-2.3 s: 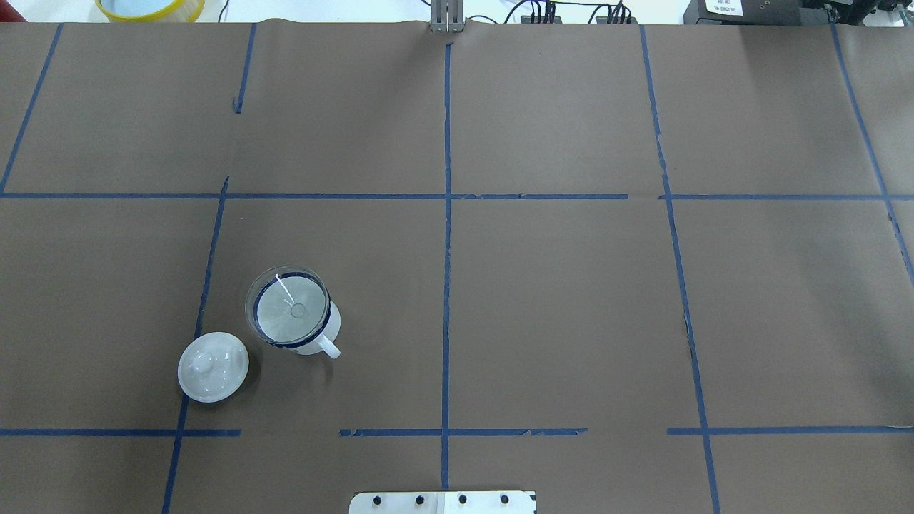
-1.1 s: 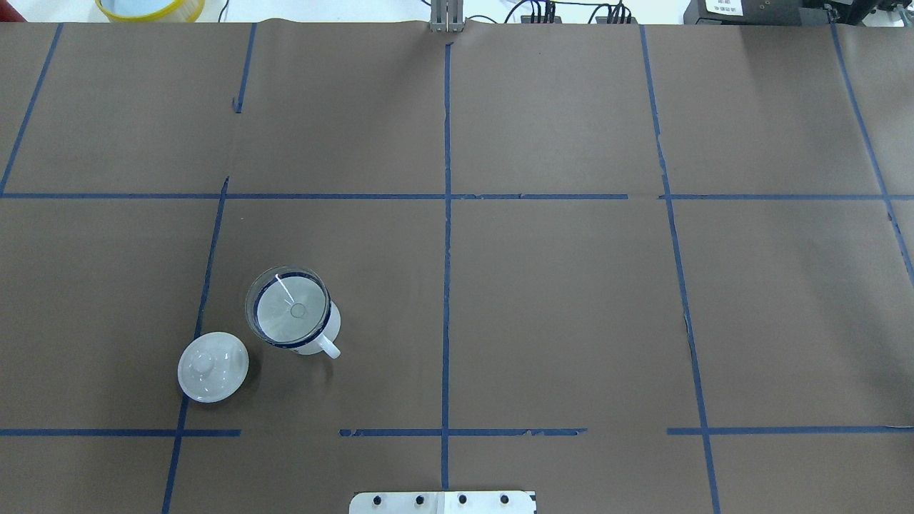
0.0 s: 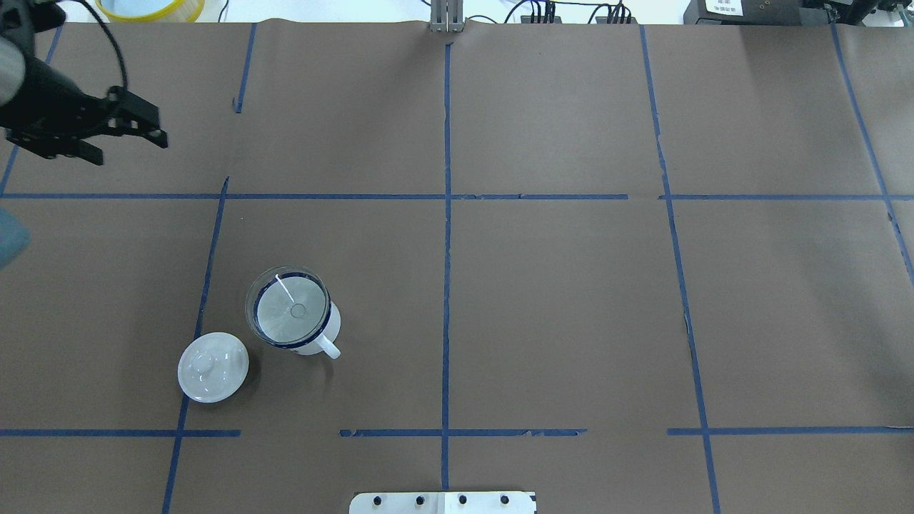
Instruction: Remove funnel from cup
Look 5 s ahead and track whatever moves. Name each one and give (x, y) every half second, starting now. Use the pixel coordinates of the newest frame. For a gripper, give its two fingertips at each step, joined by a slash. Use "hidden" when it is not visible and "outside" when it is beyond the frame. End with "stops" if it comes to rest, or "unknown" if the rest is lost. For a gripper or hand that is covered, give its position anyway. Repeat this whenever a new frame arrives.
clear glass funnel: (288, 306) (288, 306) (288, 306) (288, 306) (288, 306) (270, 280) (242, 205) (254, 119) (283, 99) (300, 123) (310, 125)
robot's left gripper: (109, 160)/(169, 145) (247, 234)/(307, 214) (284, 292)/(342, 272) (302, 301)/(338, 289) (319, 297)/(330, 294) (319, 283)/(321, 282) (277, 180)/(280, 179) (274, 69)/(275, 67) (294, 63)/(294, 61) (309, 98)/(310, 95) (301, 94)/(316, 67)

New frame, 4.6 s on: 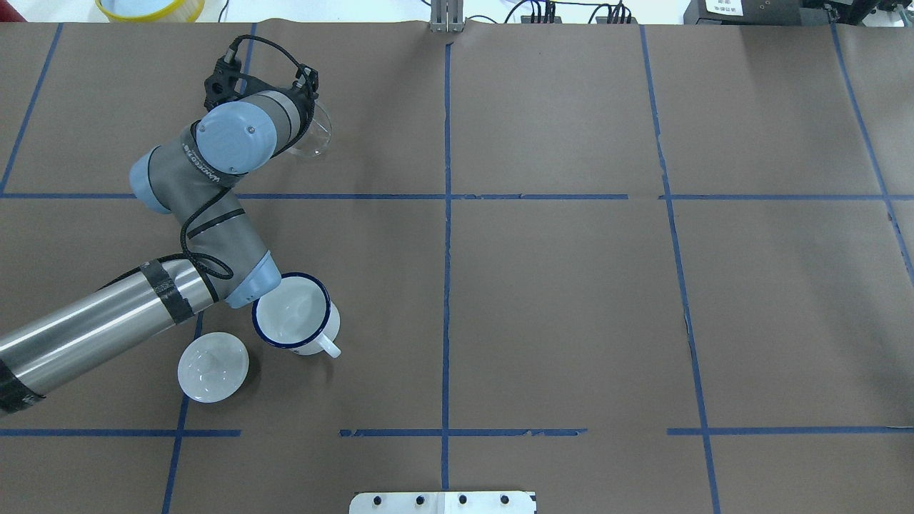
robot's left gripper: (309, 100)/(311, 95) (296, 94)/(315, 61) (223, 121)/(267, 87) (119, 164)/(184, 152) (136, 252)/(198, 253) (164, 318)/(224, 317) (156, 353)/(212, 353) (172, 365)/(219, 364) (182, 363)/(222, 363) (186, 363)/(221, 363) (195, 360)/(216, 360)

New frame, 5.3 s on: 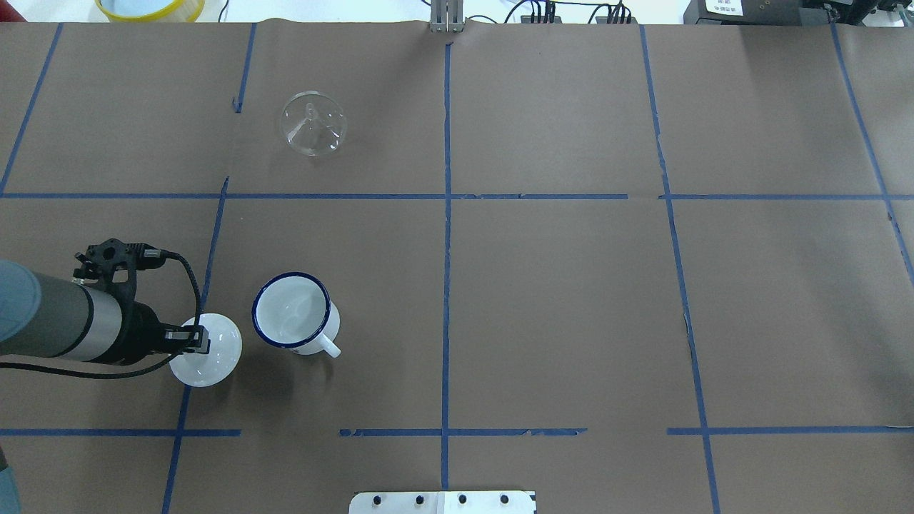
white round lid: (206, 350) (171, 340) (231, 306) (258, 295) (286, 283) (285, 290) (277, 298) (282, 310) stops
robot's left gripper: (186, 348)/(207, 348) (139, 339)/(166, 338) (226, 294)/(253, 294) (271, 278)/(295, 277) (268, 277)/(292, 276) (267, 284)/(291, 283) (260, 292)/(284, 292) (266, 304)/(289, 303) stops

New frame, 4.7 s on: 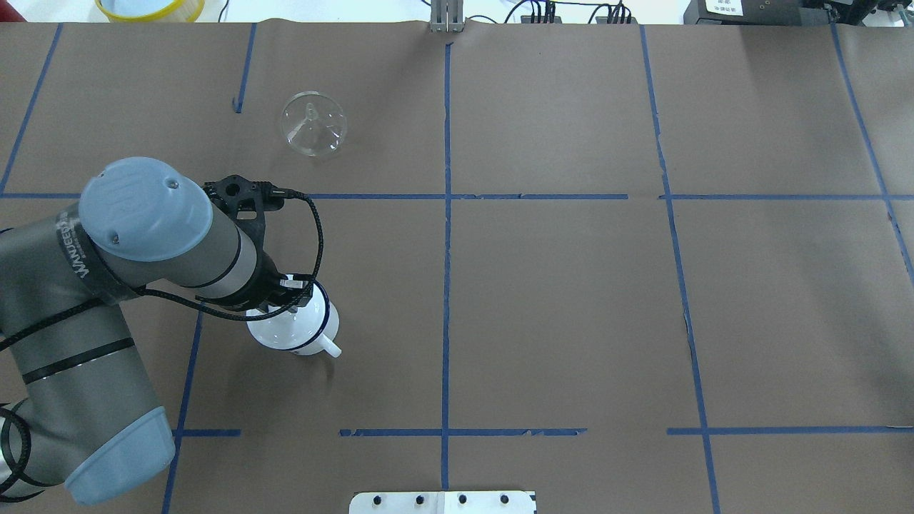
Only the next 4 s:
robot's left gripper: (269, 305)/(293, 305) (270, 305)/(294, 305) (271, 305)/(296, 305) (250, 296)/(309, 295) (141, 212)/(206, 219) outside outside outside outside

